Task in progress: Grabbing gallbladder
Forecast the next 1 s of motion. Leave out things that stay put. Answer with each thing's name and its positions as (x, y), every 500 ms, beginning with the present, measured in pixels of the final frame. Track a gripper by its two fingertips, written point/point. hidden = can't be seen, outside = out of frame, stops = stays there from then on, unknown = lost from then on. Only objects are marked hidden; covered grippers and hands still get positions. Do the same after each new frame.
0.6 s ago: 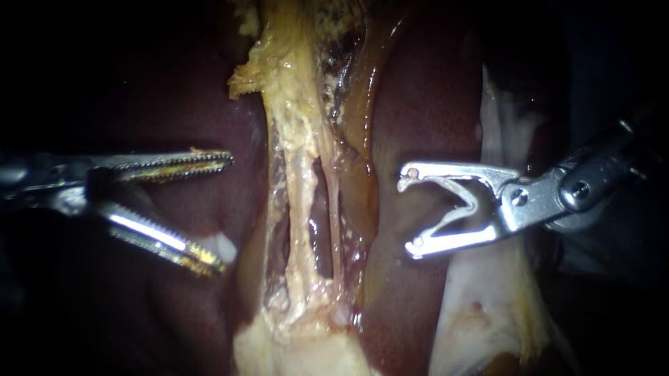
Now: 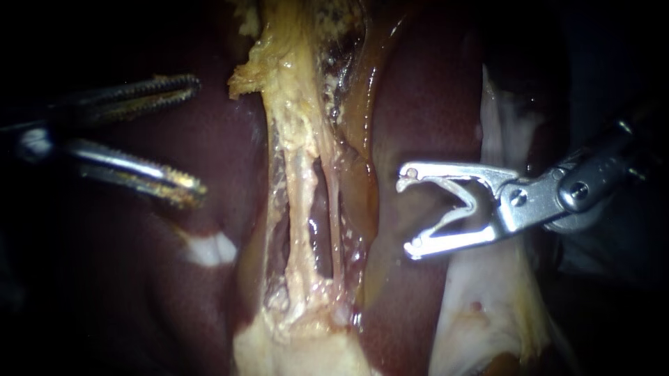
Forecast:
left gripper: (200, 84)/(205, 197) (220, 32)/(246, 126) (254, 29)/(291, 100)

